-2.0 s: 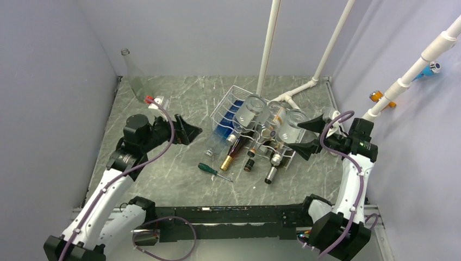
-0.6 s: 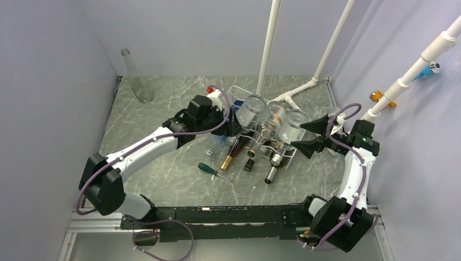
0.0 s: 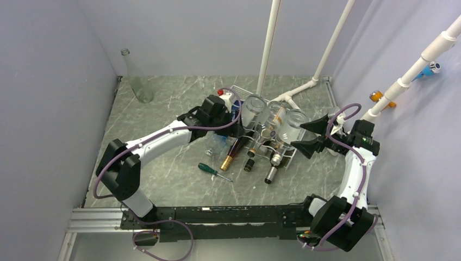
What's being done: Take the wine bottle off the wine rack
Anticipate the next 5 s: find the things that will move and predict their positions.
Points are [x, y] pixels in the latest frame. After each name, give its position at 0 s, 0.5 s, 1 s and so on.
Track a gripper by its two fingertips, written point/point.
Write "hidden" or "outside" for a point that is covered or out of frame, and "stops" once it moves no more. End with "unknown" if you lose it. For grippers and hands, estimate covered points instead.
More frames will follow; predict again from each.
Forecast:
clear glass bottle with white cap: [248, 115] [249, 114] [249, 114] [247, 115] [244, 116] [240, 115] [237, 115] [235, 115] [231, 115] [225, 115] [215, 117]
robot's left gripper: [231, 131]/[245, 133] [236, 131]/[246, 134] [238, 135]/[243, 136] [236, 135]/[242, 136] [232, 136]/[238, 137] [228, 135]/[235, 137] [227, 135]/[233, 136] [226, 136]/[232, 137] [222, 134]/[229, 136] [214, 136]/[220, 138] [203, 138]/[210, 140]

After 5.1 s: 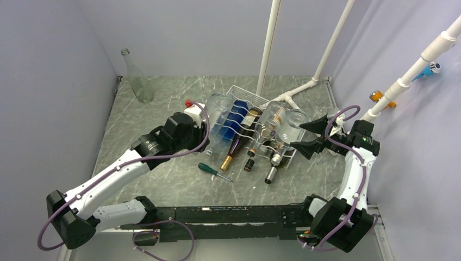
clear glass bottle with white cap: [214, 117] [208, 120] [201, 123] [196, 128] [191, 132] [188, 137] [185, 141] [186, 147] [187, 151] [189, 154] [191, 154]
robot's left gripper: [202, 138]/[209, 140] [195, 142]/[201, 144] [189, 144]/[196, 146] [185, 149]/[192, 151] [184, 152]/[191, 153] [183, 158]/[190, 157] [184, 163]/[190, 160] [187, 167]/[192, 162] [189, 168]/[193, 163] stops
robot's right gripper: [291, 142]/[300, 125] [288, 144]/[296, 126] [277, 142]/[280, 121] [252, 134]/[249, 110] [222, 131]/[217, 110] [206, 128]/[205, 111] [201, 137]/[196, 118] [202, 145]/[192, 125] [198, 155]/[184, 136] [199, 162]/[185, 144] [197, 163]/[183, 146]

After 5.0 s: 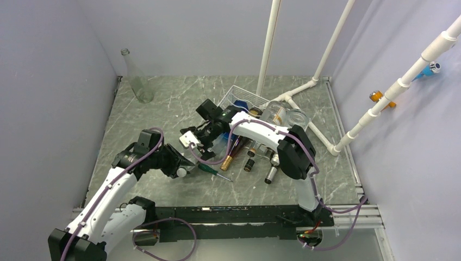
clear glass bottle with white cap: [191, 154] [191, 154] [191, 153] [190, 153] [190, 151] [188, 148] [187, 145] stops
robot's left gripper: [189, 170]/[193, 164] [189, 171]/[192, 165] [189, 168]/[193, 160] [188, 167]/[194, 156] [187, 164]/[193, 152] [187, 158]/[193, 147] [185, 151]/[192, 138] [184, 146]/[192, 132] [182, 145]/[190, 132] [175, 143]/[188, 139] [167, 130]/[183, 137]
robot's right gripper: [197, 163]/[183, 146] [196, 164]/[183, 147] [196, 163]/[182, 146] [195, 163]/[182, 146] [195, 161]/[182, 144] [194, 158]/[182, 140] [193, 152]/[182, 135] [195, 147]/[185, 130] [195, 142]/[187, 124] [200, 135]/[193, 115] [219, 137]/[213, 113]

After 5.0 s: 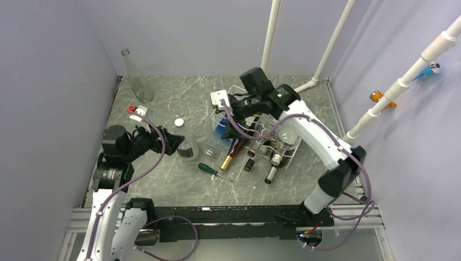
clear glass bottle with white cap: [187, 143] [187, 143] [187, 143] [187, 143] [186, 142] [184, 141] [183, 139] [177, 130] [171, 120] [164, 102] [160, 93]
robot's left gripper: [167, 130]/[183, 136] [165, 125]/[183, 134] [167, 121]/[185, 130] [174, 122]/[190, 129] [177, 123]/[189, 128] [179, 123]/[188, 126] [181, 120]/[187, 122] [172, 114]/[179, 115] [165, 101]/[172, 102] [158, 84]/[165, 84] [152, 75]/[159, 75]
robot's right gripper: [221, 138]/[216, 114] [257, 139]/[259, 117] [266, 140]/[269, 119] stops

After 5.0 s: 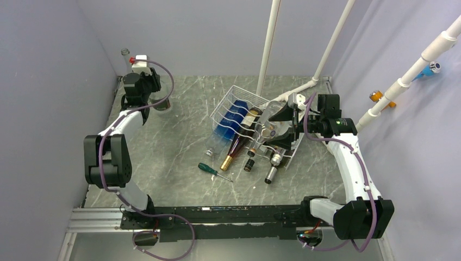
robot's left gripper: [152, 75]/[159, 75] [152, 72]/[159, 73] [151, 68]/[158, 68] [152, 68]/[159, 68] [153, 67]/[159, 67] [147, 59]/[161, 59] [139, 53]/[159, 53] [135, 61]/[156, 58] [147, 79]/[165, 75] [158, 95]/[174, 90] [184, 110]/[199, 111]
robot's right gripper: [267, 141]/[269, 120] [267, 141]/[269, 120] [267, 141]/[269, 121] [267, 141]/[269, 120] [267, 142]/[268, 121] [267, 142]/[268, 121] [267, 142]/[268, 122] [267, 143]/[269, 122] [267, 143]/[269, 122] [271, 141]/[273, 120] [275, 139]/[278, 119]

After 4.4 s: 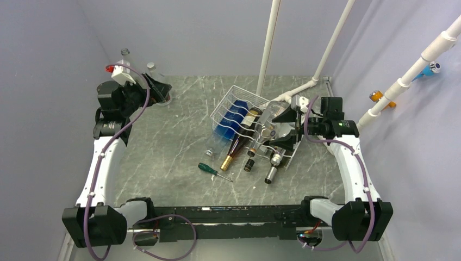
robot's left gripper: [154, 91]/[170, 86] [181, 106]/[196, 106] [199, 119]/[213, 123] [219, 130]/[232, 135] [232, 136]/[246, 141] [240, 139]/[255, 144] [245, 140]/[262, 144] [251, 143]/[267, 147] [255, 144]/[267, 148] stops
robot's right gripper: [269, 142]/[272, 121] [274, 140]/[277, 119] [278, 138]/[282, 118] stops

